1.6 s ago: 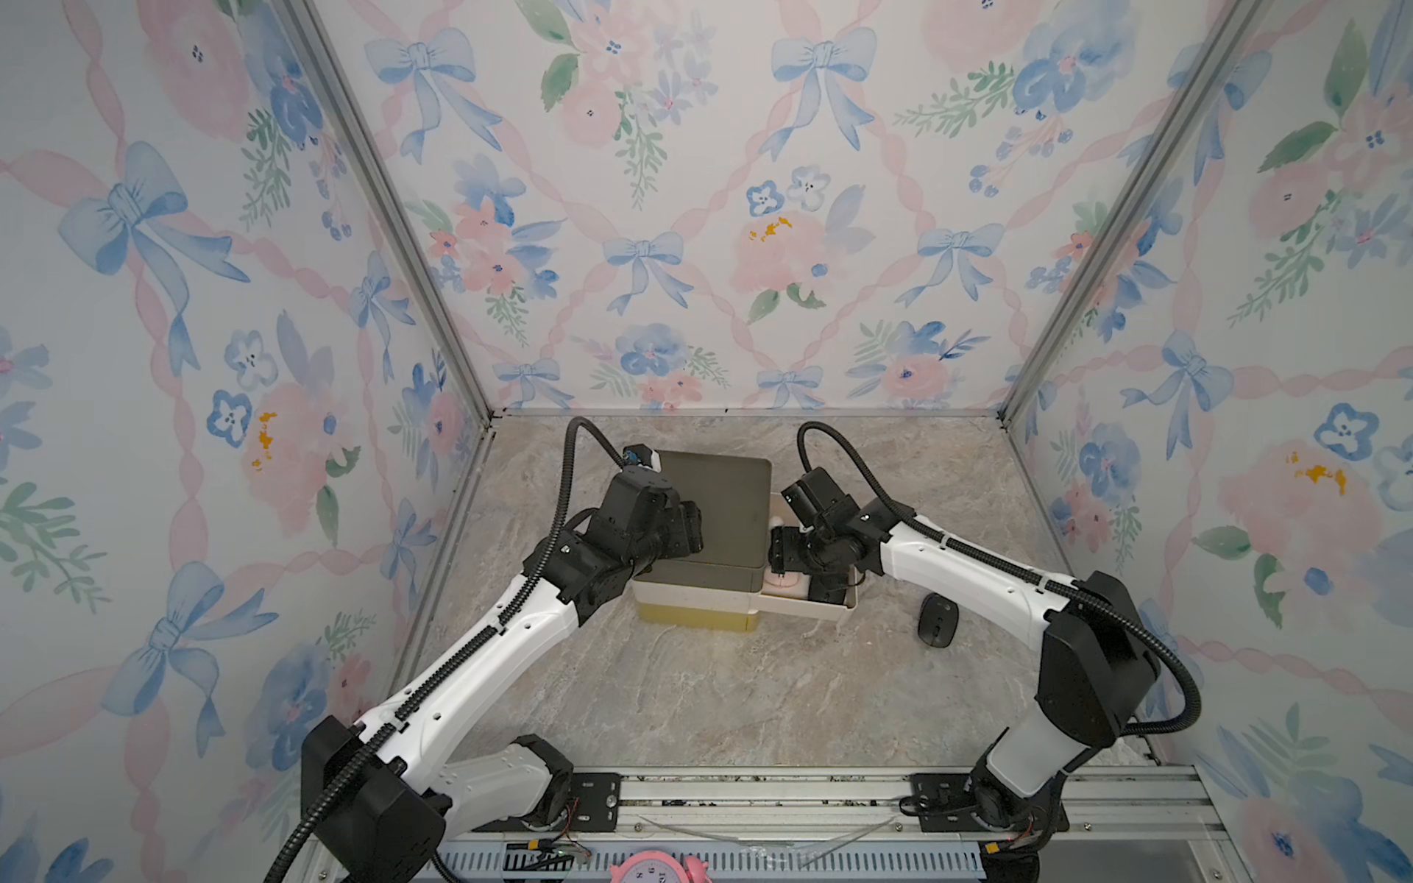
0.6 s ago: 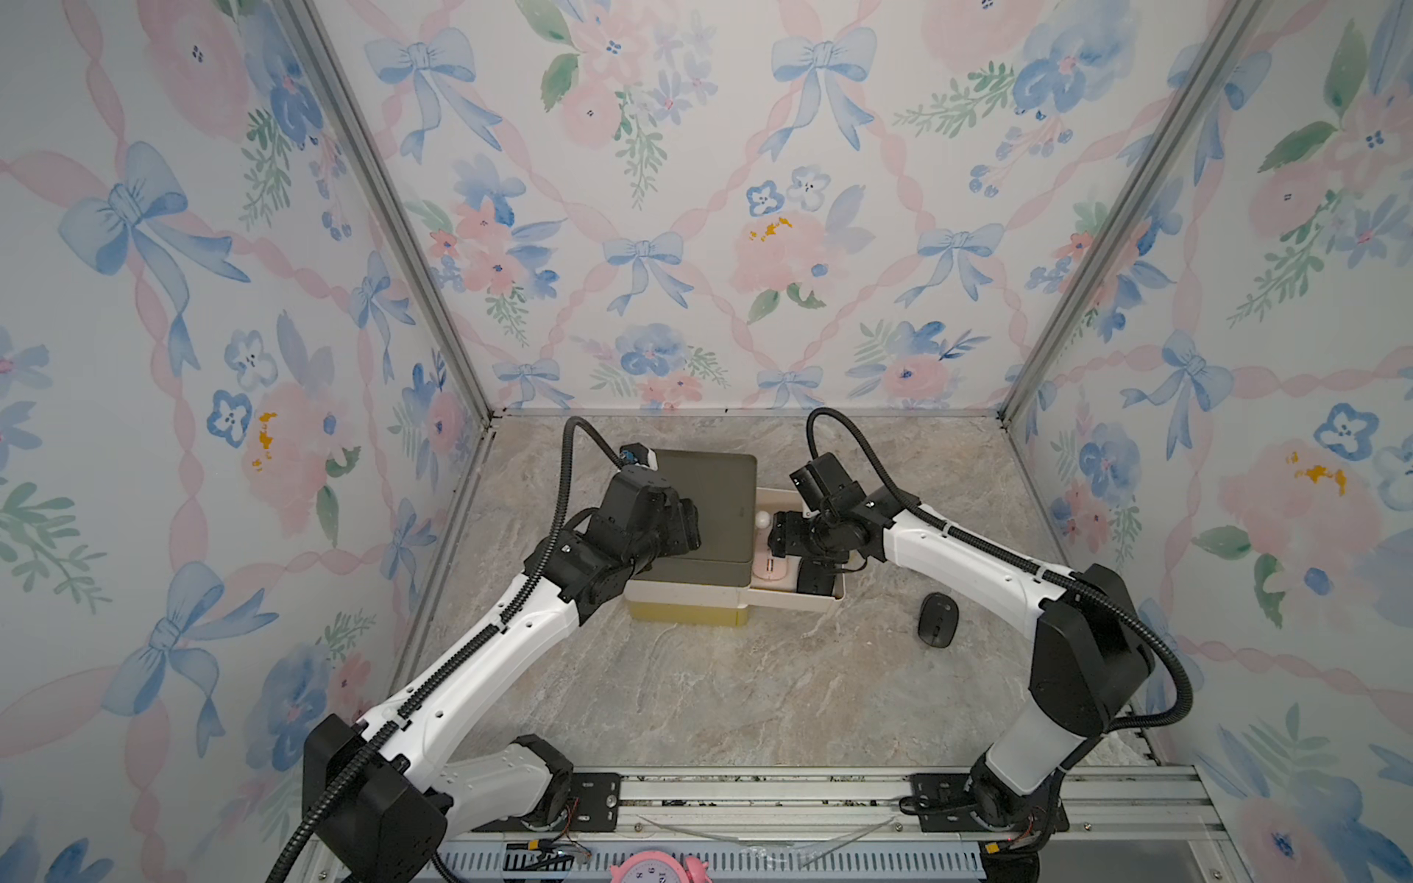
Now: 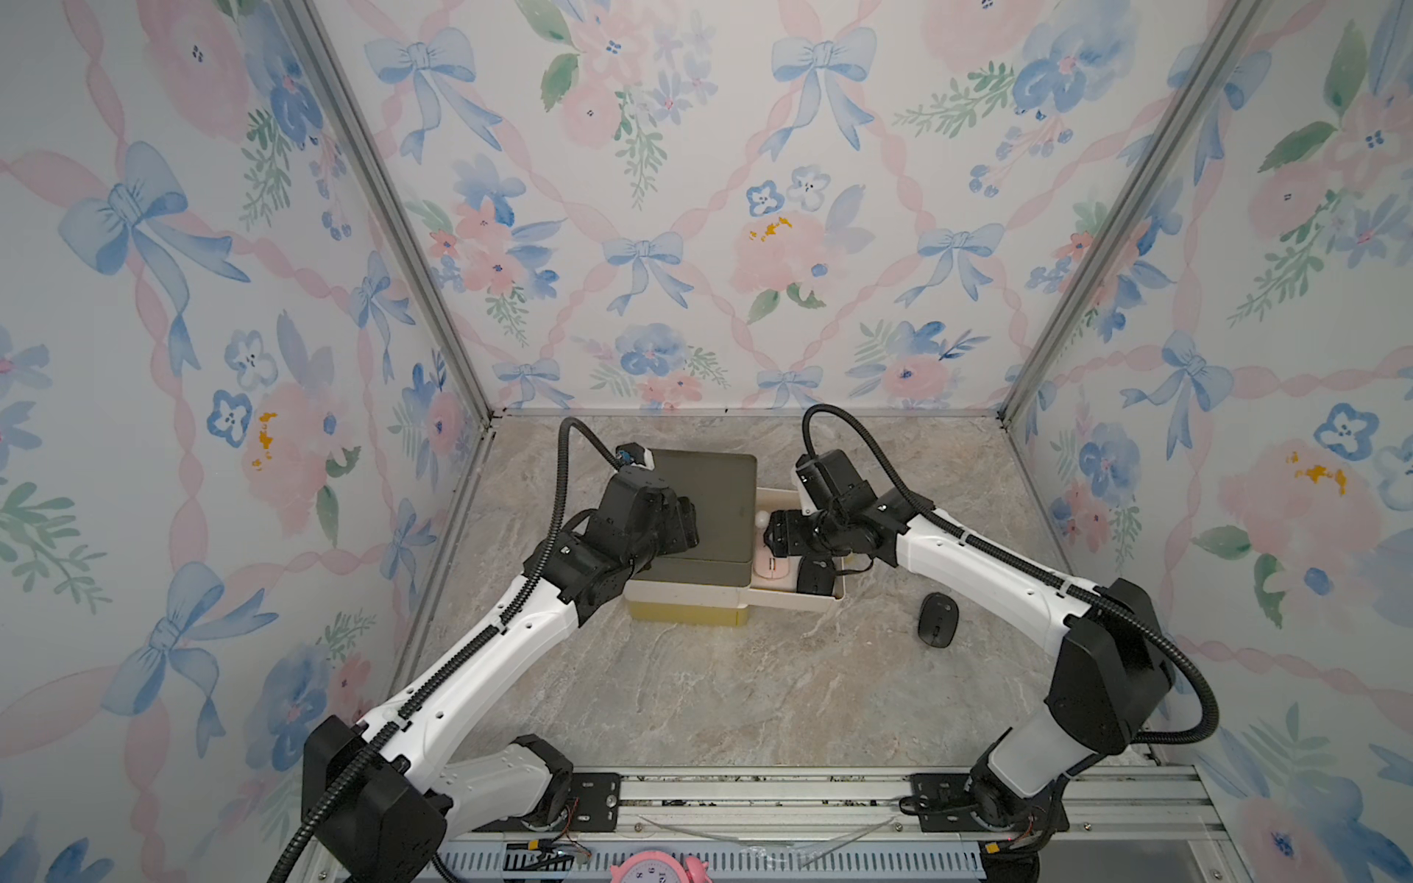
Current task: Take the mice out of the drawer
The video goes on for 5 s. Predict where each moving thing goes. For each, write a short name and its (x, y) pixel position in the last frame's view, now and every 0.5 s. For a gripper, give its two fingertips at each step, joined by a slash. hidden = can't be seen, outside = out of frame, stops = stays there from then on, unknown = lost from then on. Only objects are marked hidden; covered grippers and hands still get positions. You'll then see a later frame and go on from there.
pink mouse: (775, 558) (775, 558) (775, 557) (775, 556) (804, 531) (834, 505) (854, 513) (869, 545) (884, 577) (890, 589) (890, 589)
robot's left gripper: (650, 518)/(693, 511) (649, 518)/(692, 510) (647, 517)/(690, 508) (644, 516)/(686, 506) (643, 516)/(686, 506) (642, 517)/(685, 507) (666, 519)/(711, 515) (682, 523)/(728, 522) (677, 519)/(724, 517) (661, 524)/(707, 521) (656, 531)/(701, 527)
robot's right gripper: (765, 538)/(804, 537) (753, 555)/(791, 547) (764, 549)/(801, 539) (760, 554)/(791, 544) (766, 548)/(795, 540) (793, 517)/(823, 516) (878, 546)/(910, 553) (874, 591)/(905, 598) (881, 568)/(920, 577) (813, 548)/(851, 549) (794, 569)/(833, 575)

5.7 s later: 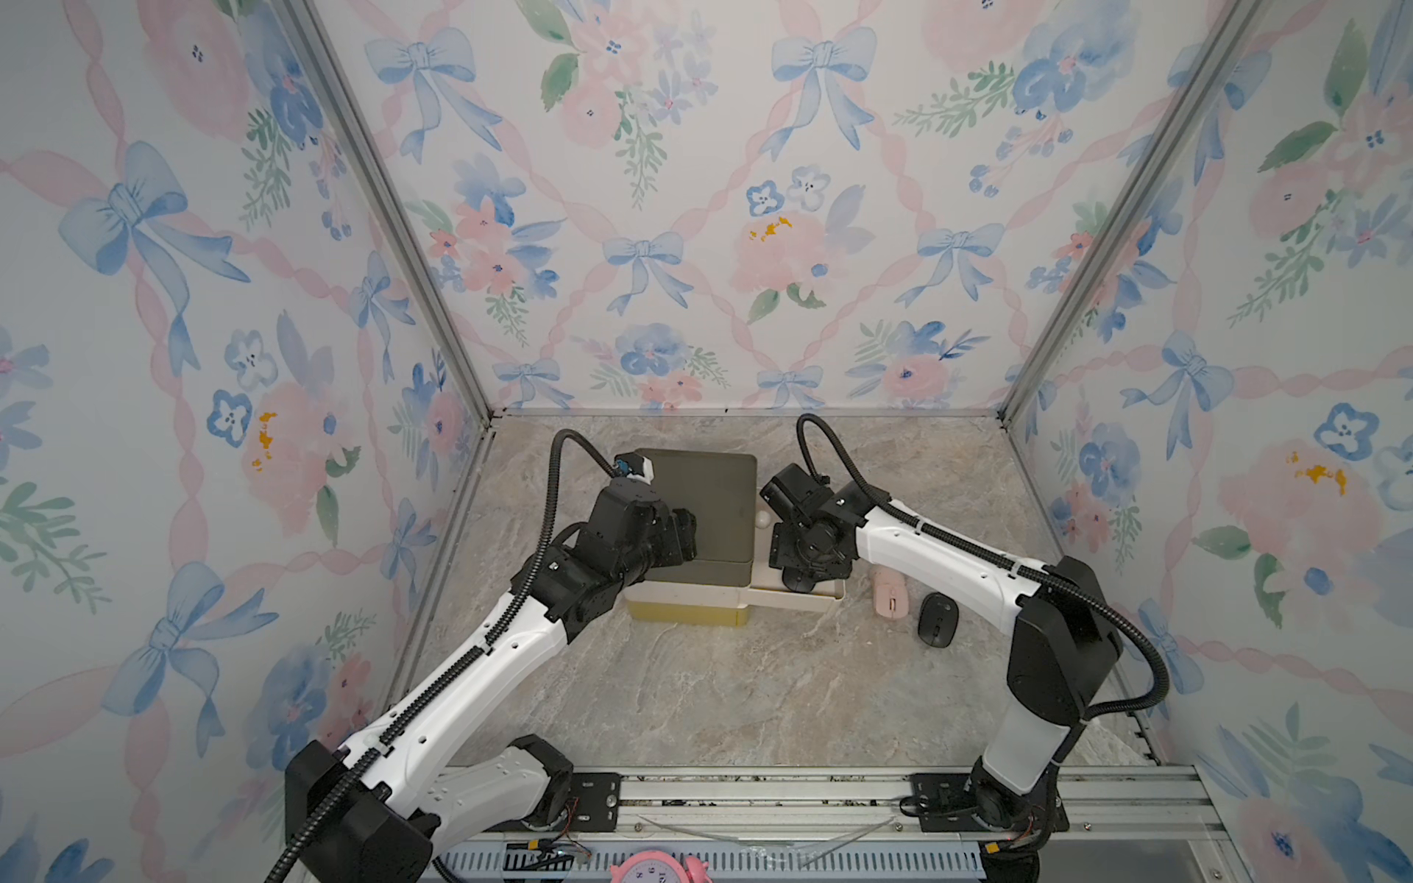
black mouse: (799, 570) (796, 568) (796, 559) (835, 528) (881, 531) (881, 541) (879, 543) (879, 543) (879, 543) (879, 543) hidden
cream drawer: (795, 550) (795, 550) (795, 550) (795, 550) (795, 550) (795, 550) (795, 550) (795, 550) (756, 548) (714, 546) (705, 545)
robot's left gripper: (650, 527)/(694, 521) (648, 528)/(691, 522) (647, 527)/(690, 521) (650, 522)/(694, 516) (684, 517)/(728, 515) (683, 515)/(728, 512) (679, 513)/(725, 510) (611, 500)/(659, 492) (621, 525)/(664, 516) stops
robot's right gripper: (781, 555)/(825, 562) (778, 554)/(819, 561) (779, 552)/(812, 556) (816, 509)/(849, 517) (877, 516)/(908, 525) (866, 535)/(895, 542) (866, 525)/(904, 533) (853, 539)/(894, 547) (809, 538)/(849, 544) (760, 530)/(799, 538) (767, 544)/(795, 559)

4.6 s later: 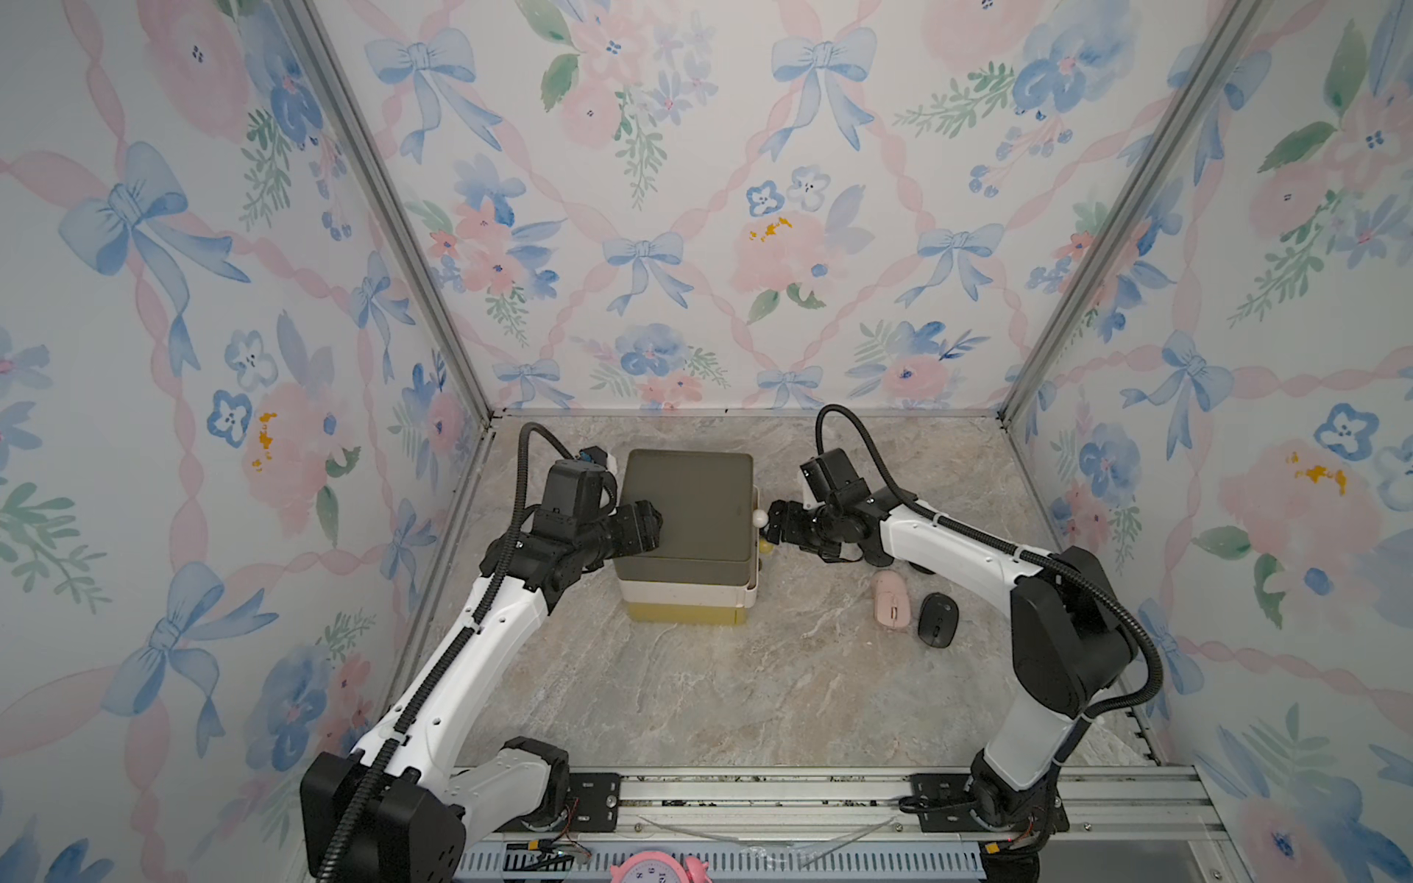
yellow drawer: hidden (702, 567) (702, 567) (702, 567) (702, 567) (702, 567) (702, 567) (702, 567) (702, 567) (735, 570) (768, 573)
robot's left gripper: (620, 528)/(662, 519) (622, 527)/(662, 519) (622, 527)/(661, 519) (618, 520)/(659, 511) (652, 508)/(693, 504) (664, 514)/(705, 511) (660, 516)/(702, 512) stops
robot's right gripper: (760, 531)/(799, 541) (764, 546)/(789, 560) (754, 548)/(771, 562) (765, 554)/(782, 568) (801, 568)/(818, 584) (769, 559)/(782, 571) (756, 555)/(765, 566) (750, 558)/(756, 567) (756, 559)/(760, 566) (803, 563)/(807, 570) (832, 569)/(838, 577)

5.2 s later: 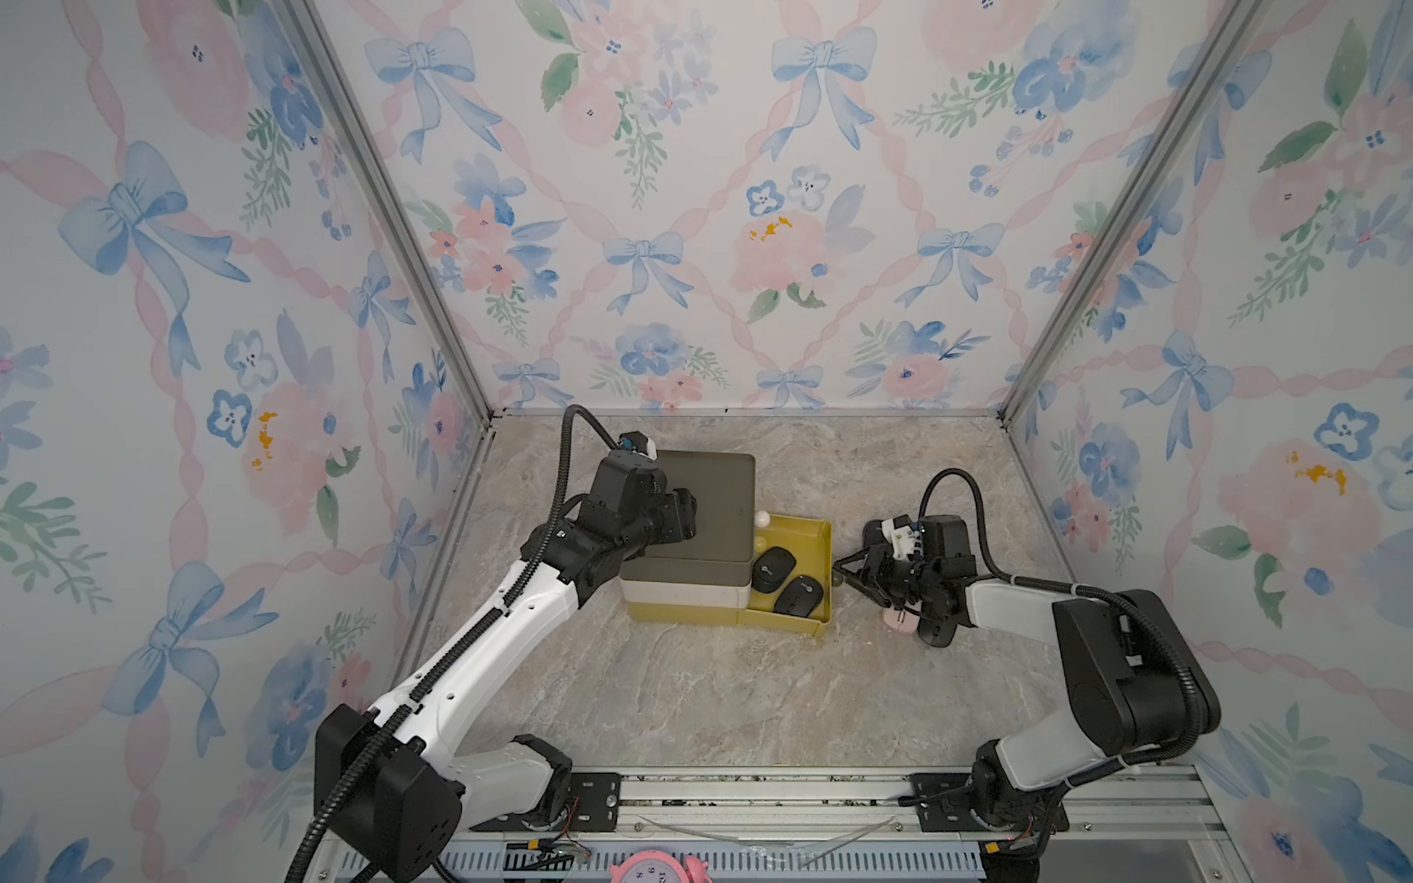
dark grey mouse: (799, 598) (799, 598) (799, 598) (796, 597) (793, 594) (793, 593) (796, 584) (835, 599) (874, 629) (882, 665) (881, 667)
robot's left gripper: (653, 509)/(695, 504) (652, 513)/(696, 509) (647, 526)/(690, 523) (640, 523)/(684, 519) (639, 522)/(682, 517) (638, 522)/(681, 517) (638, 522)/(681, 517) (633, 522)/(679, 517) (658, 528)/(705, 528) stops
robot's right gripper: (835, 566)/(846, 579) (818, 556)/(844, 564) (789, 592)/(822, 597) (781, 591)/(820, 599) (777, 586)/(812, 594) (777, 587)/(811, 594) (781, 577)/(812, 584) (811, 552)/(842, 561) (861, 638)/(895, 645) (861, 663)/(900, 669) (842, 592)/(882, 600)

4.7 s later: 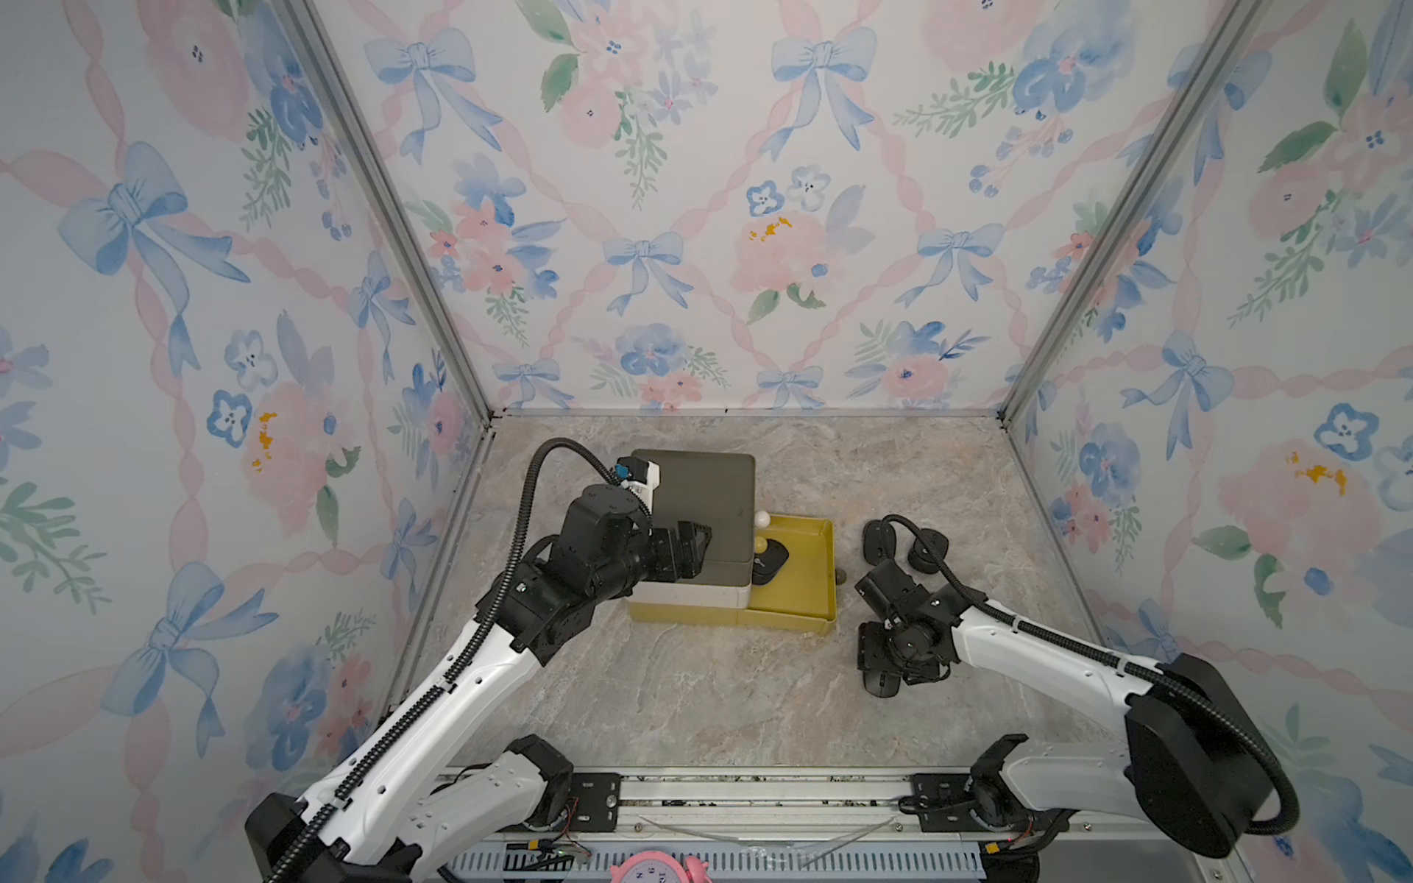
robot's left gripper: (661, 532)/(710, 532) (656, 529)/(704, 526) (647, 531)/(692, 526) (644, 529)/(688, 523) (642, 528)/(686, 521) stops
robot's right gripper: (862, 659)/(904, 665) (811, 567)/(847, 576) (769, 549)/(800, 564) (763, 545)/(795, 564) (776, 548)/(805, 564) (767, 536)/(791, 559) (759, 533)/(781, 559) (770, 547)/(792, 567) (769, 553)/(799, 575) stops

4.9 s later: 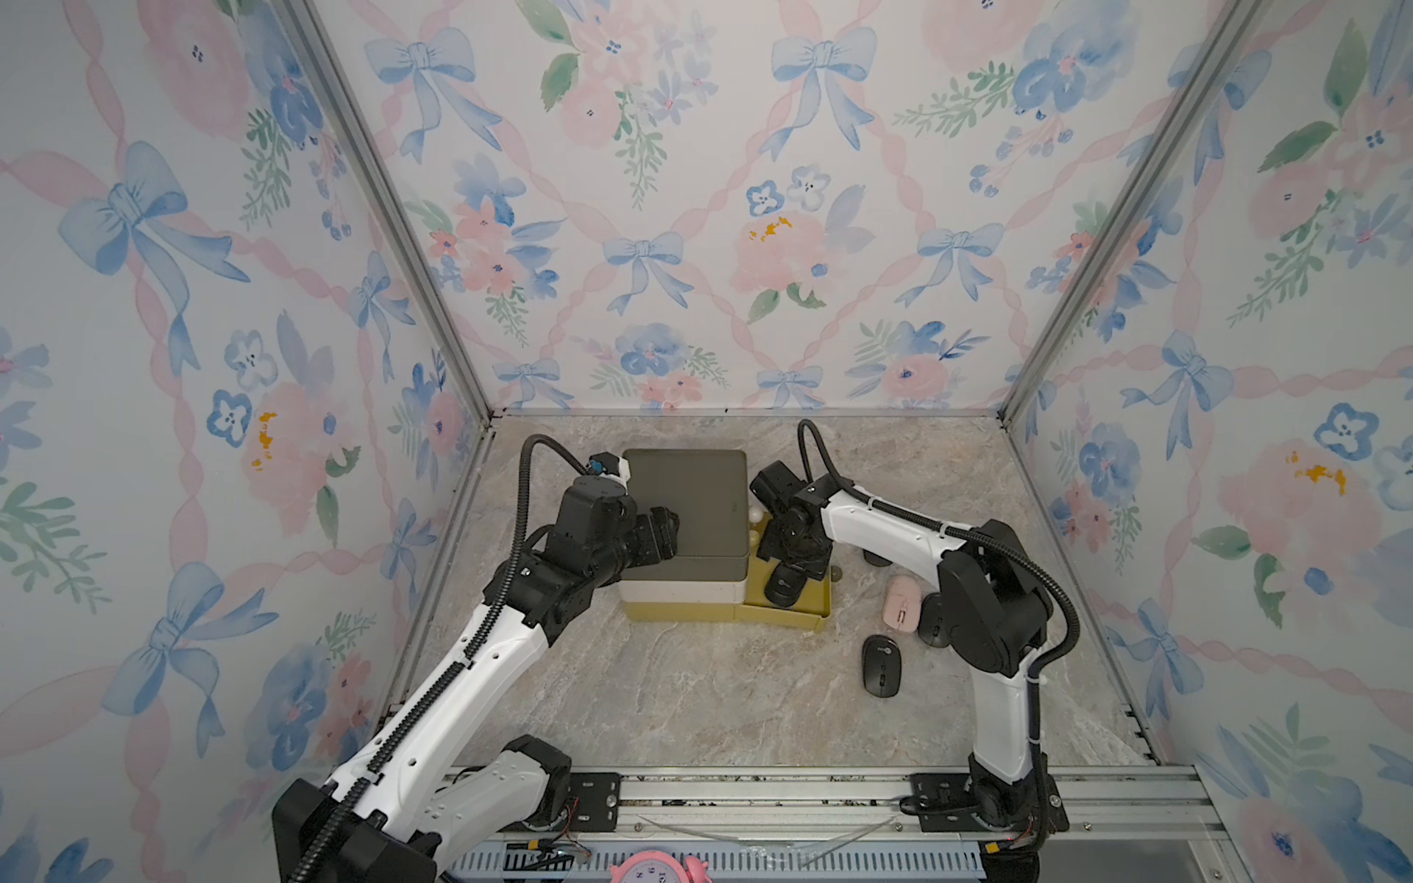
black mouse: (786, 581) (782, 582) (783, 579) (799, 561) (838, 561) (905, 623) (944, 678) stops
robot's left gripper: (634, 528)/(677, 520) (633, 527)/(677, 519) (632, 527)/(676, 519) (630, 521)/(680, 512) (656, 529)/(704, 526) (687, 548)/(736, 552) (686, 550)/(736, 554) (684, 549)/(734, 553) (681, 552)/(731, 556) (678, 553)/(728, 557) (636, 526)/(688, 522)
robot's right gripper: (769, 557)/(805, 570) (767, 567)/(803, 582) (768, 567)/(797, 579) (778, 549)/(808, 562) (821, 528)/(853, 541) (902, 613)/(940, 628) (921, 654)/(960, 674) (921, 656)/(968, 678) (932, 677)/(981, 710) (932, 675)/(977, 704) (879, 608)/(919, 628)

